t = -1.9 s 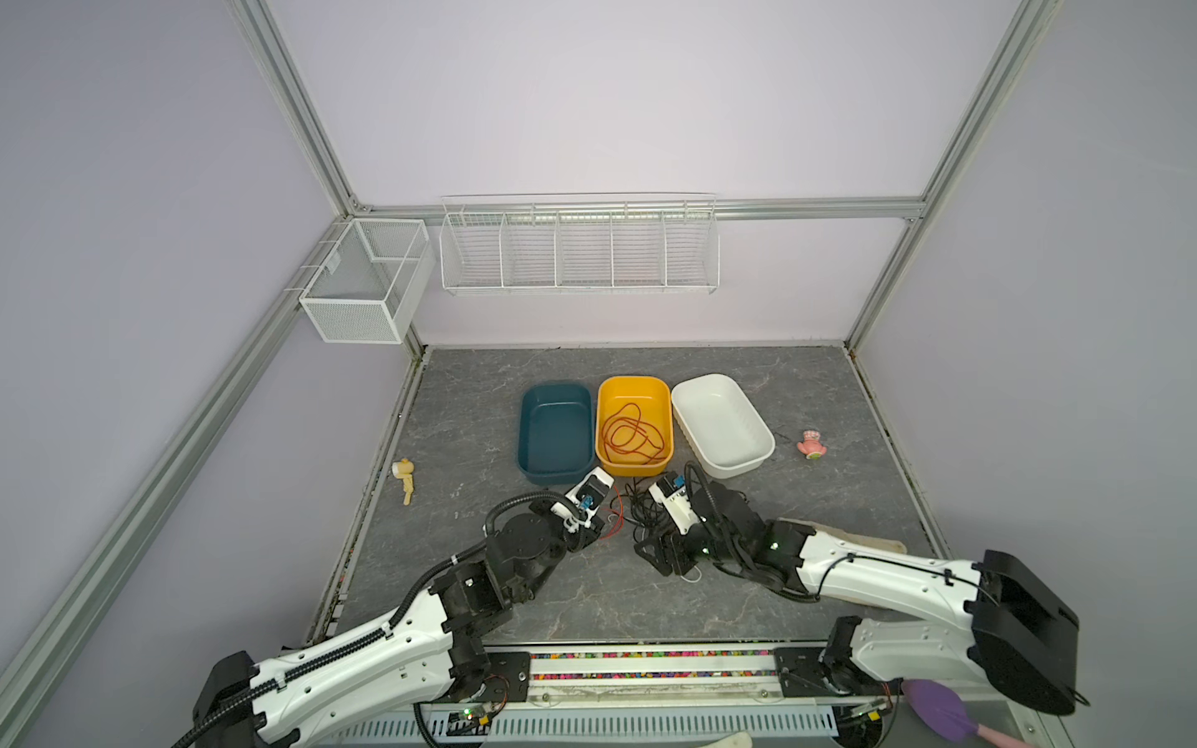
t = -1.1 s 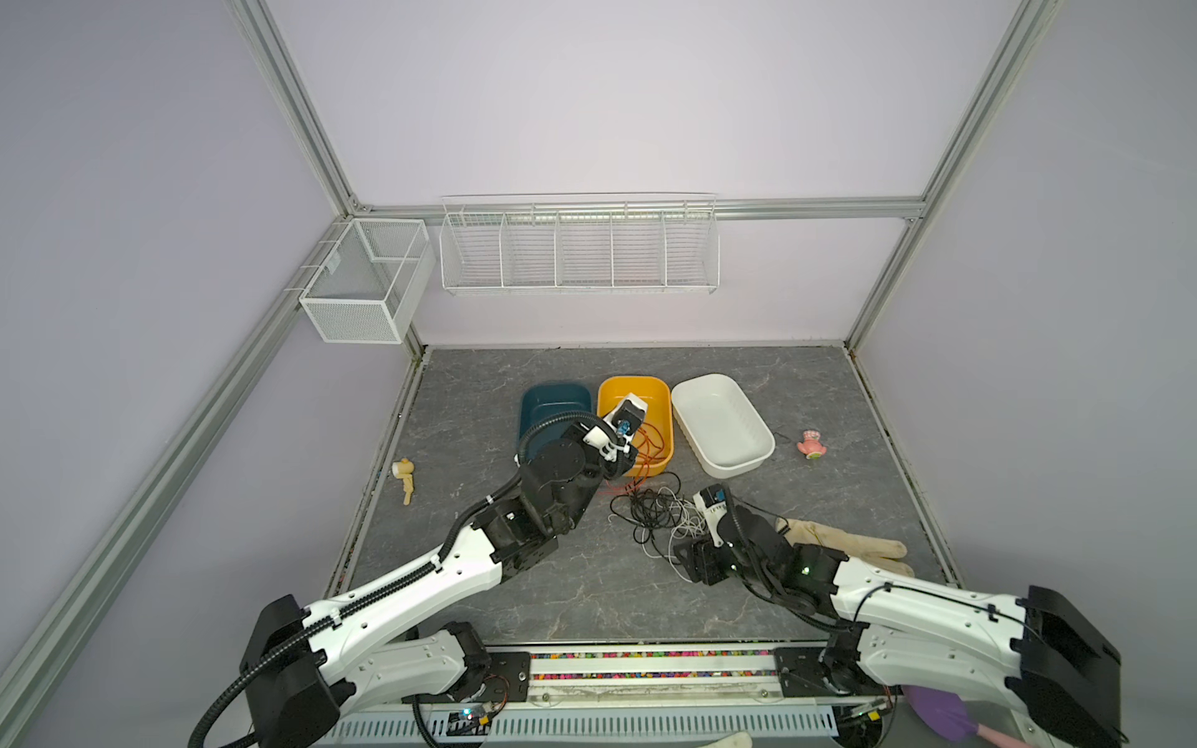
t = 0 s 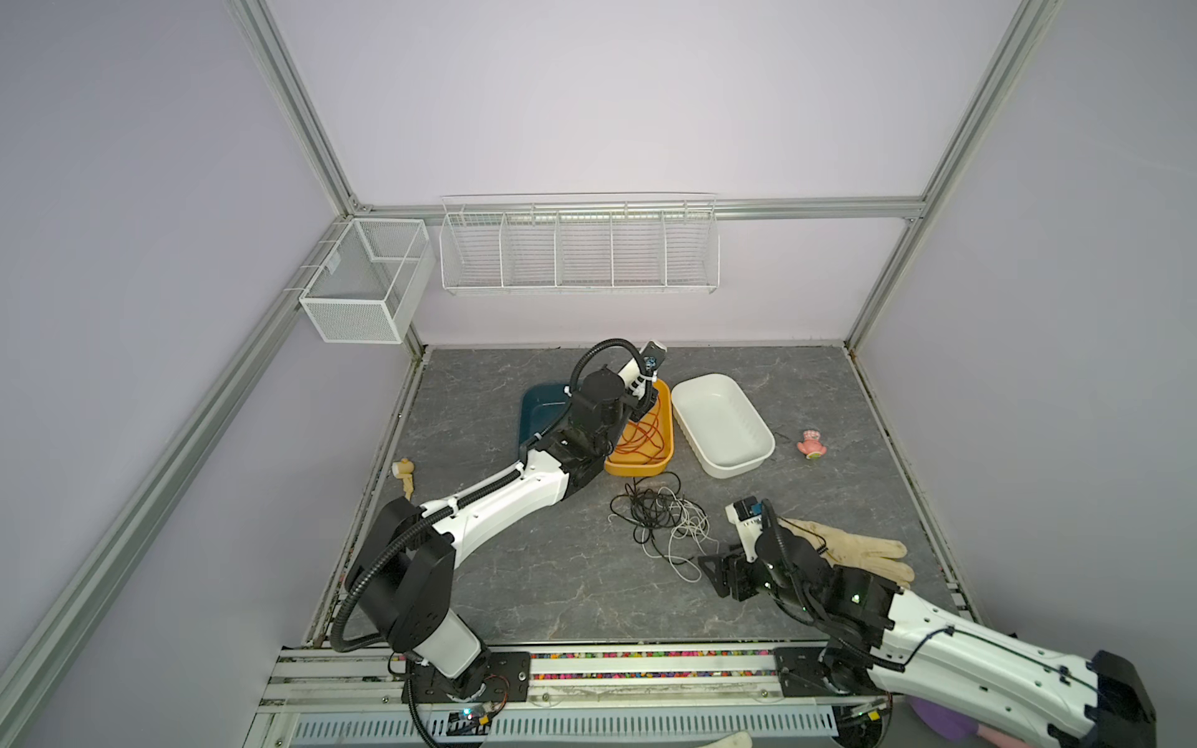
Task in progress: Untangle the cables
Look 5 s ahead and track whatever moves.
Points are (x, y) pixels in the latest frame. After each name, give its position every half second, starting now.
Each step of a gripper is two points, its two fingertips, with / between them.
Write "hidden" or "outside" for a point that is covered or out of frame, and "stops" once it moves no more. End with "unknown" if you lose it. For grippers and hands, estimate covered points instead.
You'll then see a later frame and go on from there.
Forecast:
left gripper: (649, 398)/(653, 402) (651, 400)/(655, 404) (649, 419)/(653, 423) (646, 432)/(650, 435) (643, 438)/(649, 442) (640, 436)/(650, 444) (641, 426)/(656, 438) (636, 410)/(656, 421) (617, 404)/(645, 400) (623, 497)/(638, 512) (630, 537)/(645, 550)
right gripper: (698, 563)/(709, 552) (696, 565)/(709, 554) (694, 568)/(707, 557) (696, 568)/(709, 557) (696, 568)/(709, 557) (696, 568)/(709, 557) (698, 568)/(711, 557) (701, 568)/(714, 557) (700, 567)/(713, 555) (681, 557)/(694, 544) (673, 548)/(685, 533)

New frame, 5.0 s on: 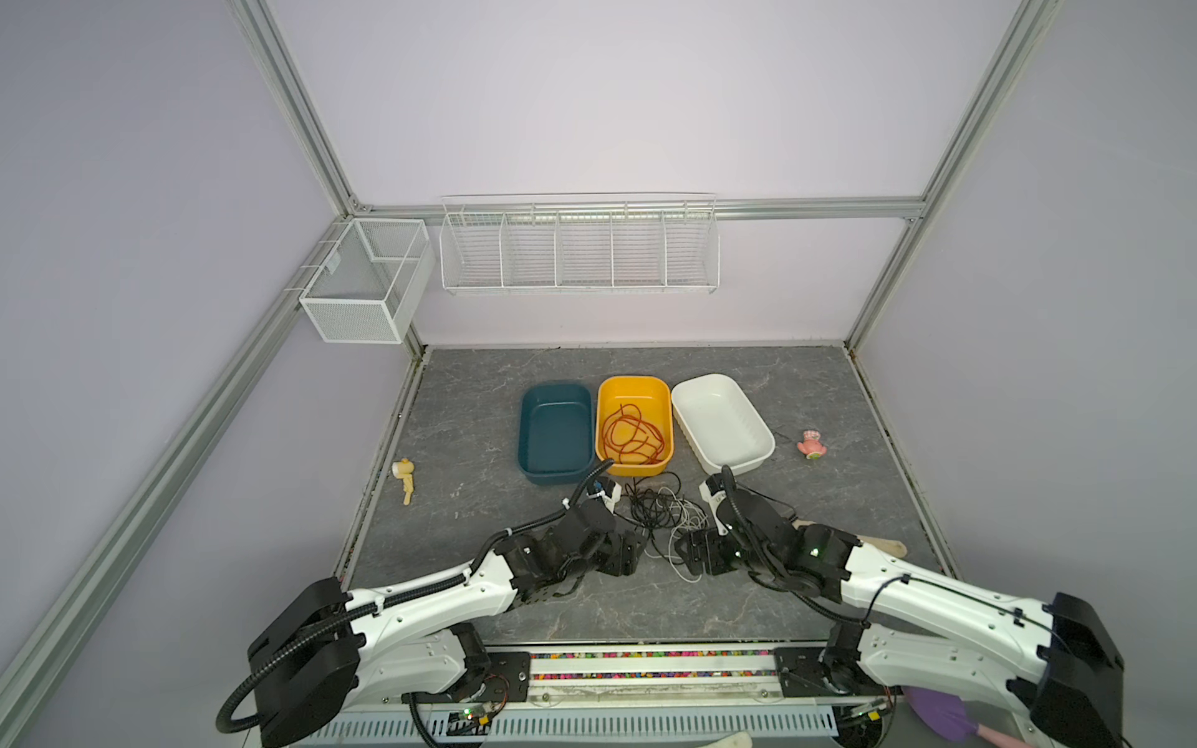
white cable: (677, 522) (677, 522) (677, 522) (680, 526) (683, 526) (687, 519) (691, 510) (694, 500) (705, 472) (709, 440) (697, 417)
left gripper: (630, 537)/(645, 550) (637, 538)/(649, 550) (641, 539)/(653, 550) (645, 539)/(654, 547) (648, 539)/(655, 545) (650, 539)/(656, 544) (652, 539)/(658, 544) (654, 539)/(660, 544) (656, 539)/(662, 544) (647, 536)/(656, 541) (620, 530)/(637, 532)
right gripper: (673, 548)/(685, 533) (675, 534)/(685, 519) (675, 522)/(683, 509) (677, 519)/(681, 510) (679, 512)/(682, 506) (687, 498)/(689, 493) (697, 481)/(699, 476) (707, 463)/(709, 459) (726, 439)/(728, 434) (733, 412)/(735, 407) (713, 391)/(715, 385)

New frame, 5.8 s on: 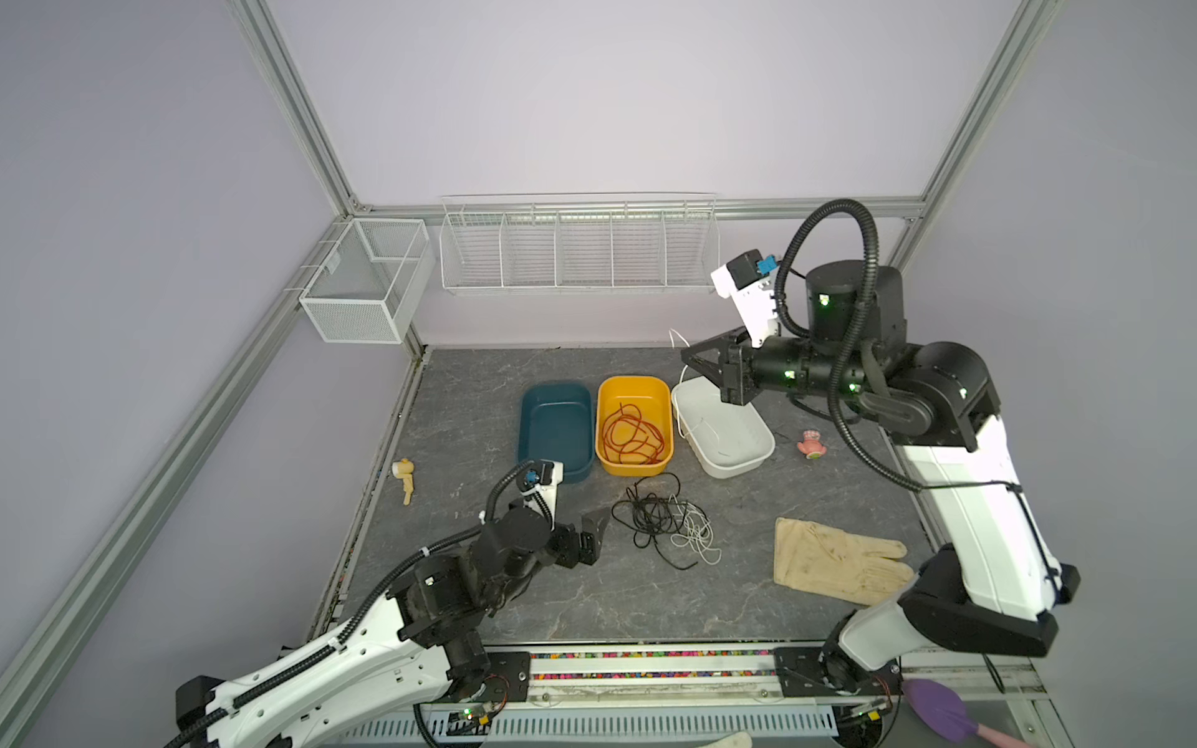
white cable: (677, 380) (603, 362) (577, 370) (554, 380) (559, 408) (561, 427) (562, 435) stops
left gripper: (576, 520)/(606, 518) (522, 504)/(560, 500) (518, 502)/(558, 498) (518, 501)/(559, 497) (521, 502)/(562, 499) (522, 503)/(563, 499) (522, 503)/(563, 499) (523, 503)/(564, 500) (524, 503)/(565, 501) (531, 503)/(572, 507) (548, 505)/(585, 516)
right gripper: (681, 357)/(683, 352) (609, 326)/(611, 320) (577, 325)/(579, 321) (548, 327)/(550, 324) (548, 372)/(550, 368) (558, 405)/(560, 401) (560, 424)/(564, 419) (561, 428)/(566, 420) (563, 428)/(570, 417) (606, 449)/(612, 432) (673, 512)/(681, 496)

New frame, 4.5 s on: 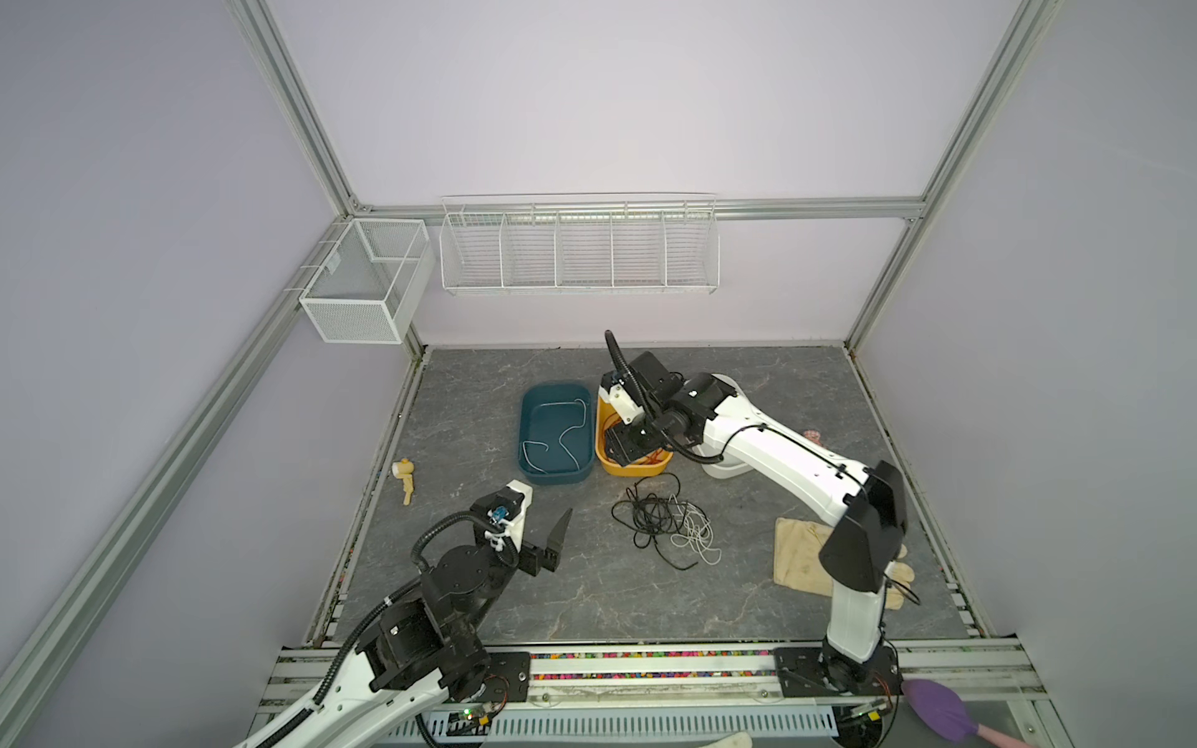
white cable: (698, 537) (698, 537) (698, 537) (698, 537) (698, 537) (698, 536) (702, 528) (704, 515) (701, 492) (693, 452) (677, 387)
left gripper: (531, 503)/(572, 507) (548, 505)/(585, 516) (554, 503)/(591, 514) (554, 503)/(591, 514) (554, 503)/(591, 514) (554, 503)/(591, 514) (554, 503)/(591, 514) (554, 502)/(591, 514) (555, 499)/(594, 517) (562, 496)/(604, 528) (574, 499)/(617, 546)
right gripper: (606, 449)/(612, 432) (673, 512)/(681, 496) (698, 552)/(707, 537) (694, 548)/(703, 535) (692, 545)/(699, 535) (696, 541)/(700, 535) (706, 530)/(710, 524) (714, 509)/(718, 505) (714, 476)/(718, 472) (707, 430)/(709, 426) (686, 391)/(688, 385)

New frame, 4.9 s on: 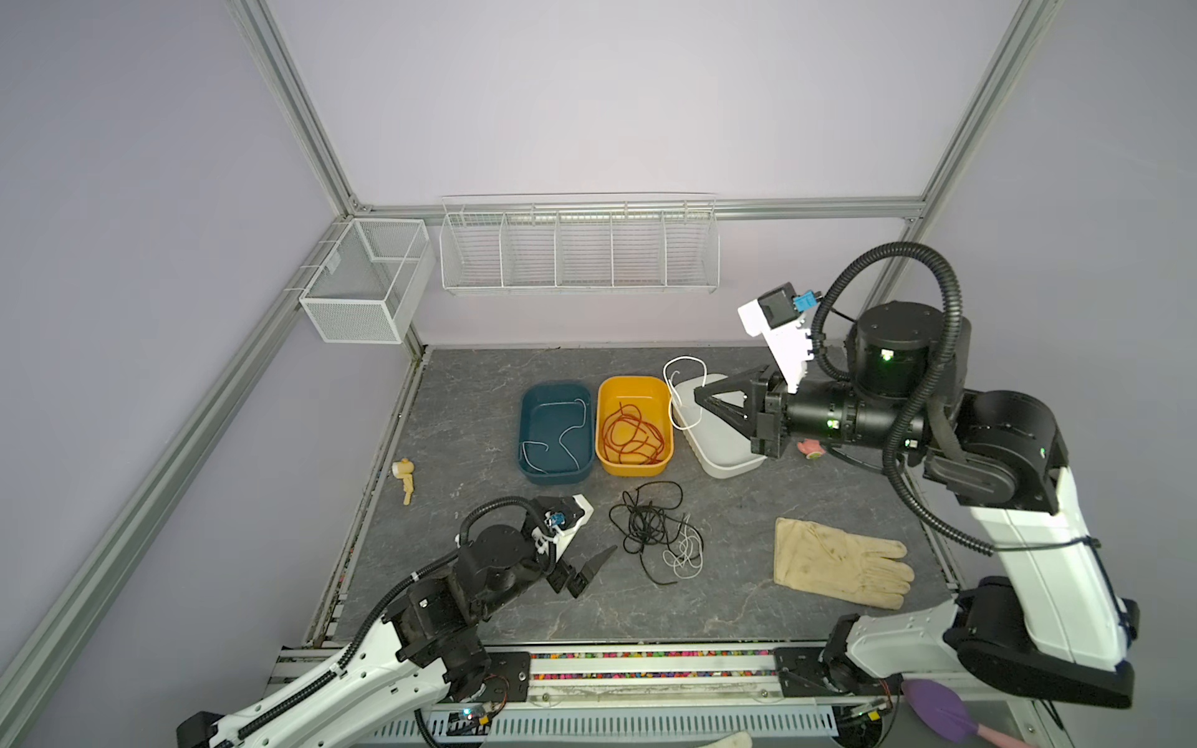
white cable: (683, 391) (652, 390) (635, 391) (623, 389) (603, 393) (580, 403) (561, 415) (559, 434) (557, 451) stops
right gripper: (694, 395)/(696, 389) (660, 391)/(662, 386) (641, 390)/(643, 386) (628, 387)/(630, 383) (606, 388)/(608, 384) (581, 392)/(583, 388) (562, 402)/(563, 398) (563, 417)/(566, 413) (565, 426)/(569, 418) (570, 428)/(578, 413) (604, 432)/(615, 415)

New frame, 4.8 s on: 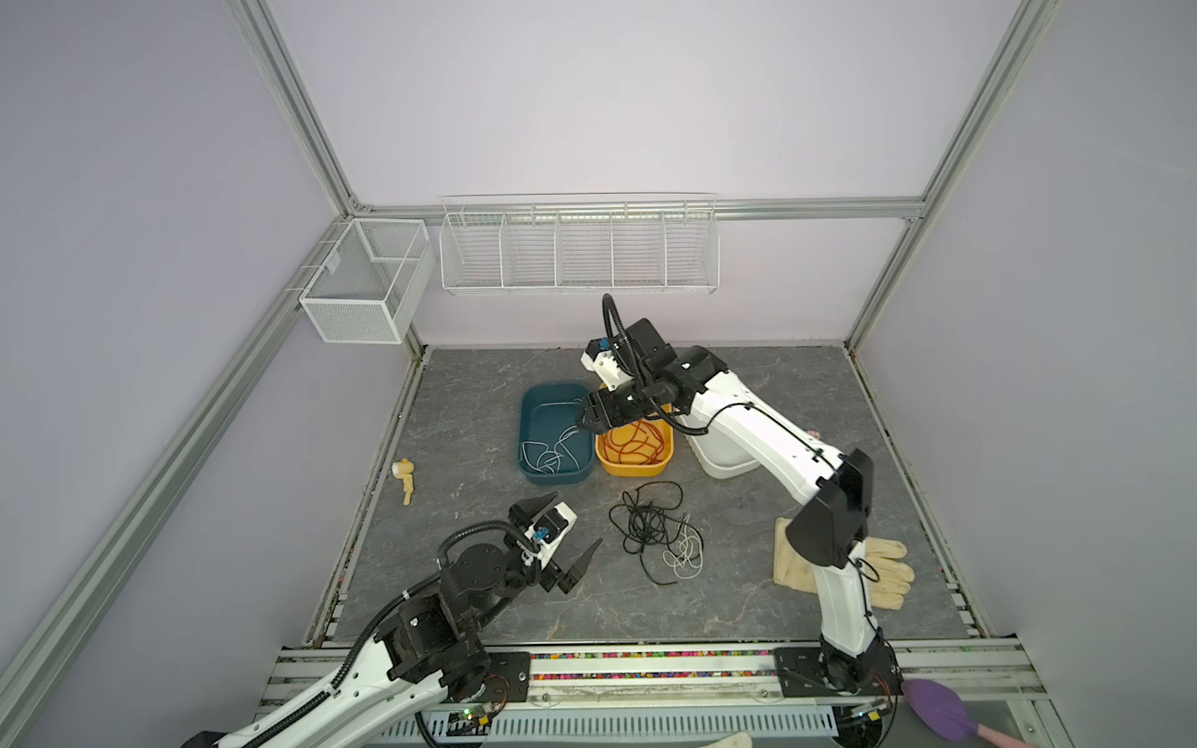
right gripper: (578, 424)/(587, 406) (643, 443)/(656, 428) (711, 503)/(731, 496) (716, 572)/(737, 561) (694, 578)/(711, 563) (685, 564)/(699, 549) (671, 550)/(685, 537) stops

